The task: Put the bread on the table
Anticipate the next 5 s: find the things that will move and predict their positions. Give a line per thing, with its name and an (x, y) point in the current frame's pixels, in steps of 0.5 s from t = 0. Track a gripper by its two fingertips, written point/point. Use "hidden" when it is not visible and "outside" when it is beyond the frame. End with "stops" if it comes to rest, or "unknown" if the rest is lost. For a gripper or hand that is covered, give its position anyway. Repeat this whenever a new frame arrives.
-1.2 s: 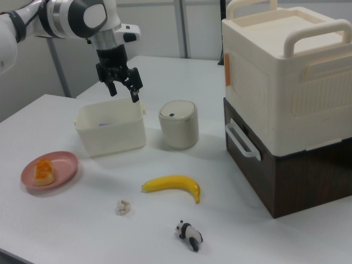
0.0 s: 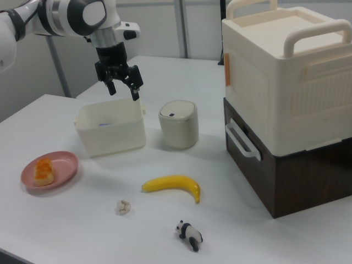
bread with orange top: (43, 172) (43, 172) (43, 172) (43, 172) (43, 172) (43, 172) (43, 172) (43, 172) (45, 166) (46, 157) (53, 147)
gripper: (136, 100)/(115, 95) (137, 102)/(116, 97) (137, 102)/(115, 98) (123, 111)/(98, 111) (75, 134)/(48, 138) (60, 154)/(36, 159) (52, 158)/(28, 162) (49, 168)/(25, 172) (55, 174)/(35, 178) (50, 175)/(46, 176) (52, 147)/(48, 148)

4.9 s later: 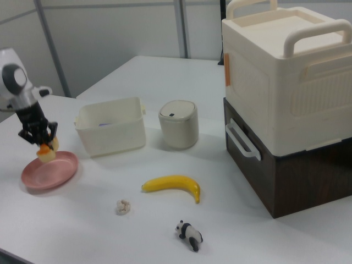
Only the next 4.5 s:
bread with orange top: (48, 149) (73, 137) (92, 156) (110, 175) stops
gripper: (52, 152)/(48, 153) (76, 141)/(71, 143) (109, 166)/(105, 167) (117, 182)/(112, 183) (128, 170)/(105, 176) (130, 143)/(106, 146) (138, 111)/(114, 110) (144, 96)/(121, 92) stops

